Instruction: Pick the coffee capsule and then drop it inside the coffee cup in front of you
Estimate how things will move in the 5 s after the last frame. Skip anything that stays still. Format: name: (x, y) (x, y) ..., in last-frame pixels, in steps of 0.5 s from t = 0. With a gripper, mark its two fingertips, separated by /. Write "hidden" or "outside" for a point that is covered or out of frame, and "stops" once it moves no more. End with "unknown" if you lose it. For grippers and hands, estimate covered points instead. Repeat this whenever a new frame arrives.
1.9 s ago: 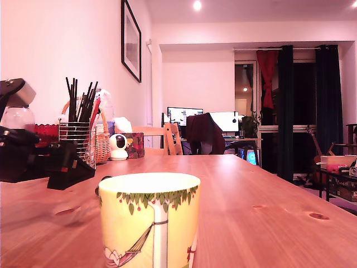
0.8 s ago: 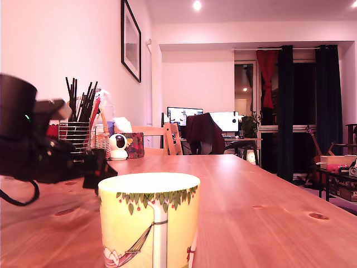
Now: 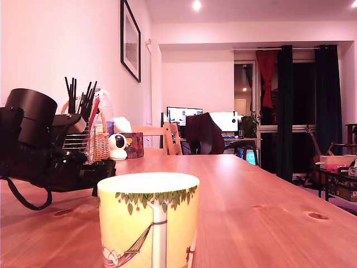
brown coffee capsule: (105, 187) (105, 186) (105, 185) (104, 184) (98, 180) (92, 176) (81, 168) (85, 156) (95, 142) (112, 136) (133, 111)
gripper: (97, 185)/(122, 186) (92, 187)/(116, 188) (103, 191)/(113, 192) (104, 192)/(113, 192) (110, 182)/(118, 182) (89, 186)/(98, 185) (70, 179)/(79, 177) (78, 166)/(86, 163) (84, 149)/(92, 145) (102, 151)/(109, 146) (115, 149)/(123, 144)

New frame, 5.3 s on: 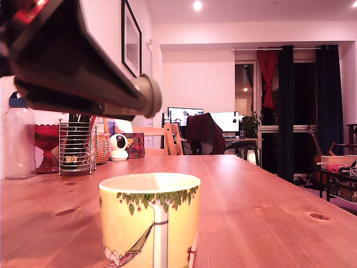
brown coffee capsule: (145, 96) (161, 126) (163, 158) (158, 168) (152, 177) hidden hidden hidden hidden hidden hidden
gripper: (133, 110)/(141, 100) (148, 135)/(158, 130) (147, 176)/(157, 175) (142, 179)/(152, 178) (142, 179)/(152, 178) (138, 164)/(167, 158) (145, 151)/(168, 143) (153, 122)/(157, 121) (109, 96)/(109, 96) (64, 91)/(64, 91) (17, 112)/(17, 112)

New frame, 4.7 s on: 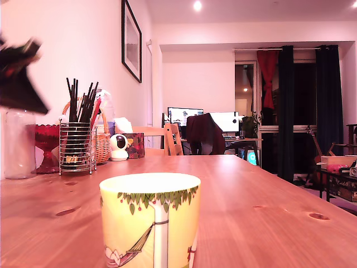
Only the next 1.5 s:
gripper: (44, 108)/(44, 108) outside outside outside

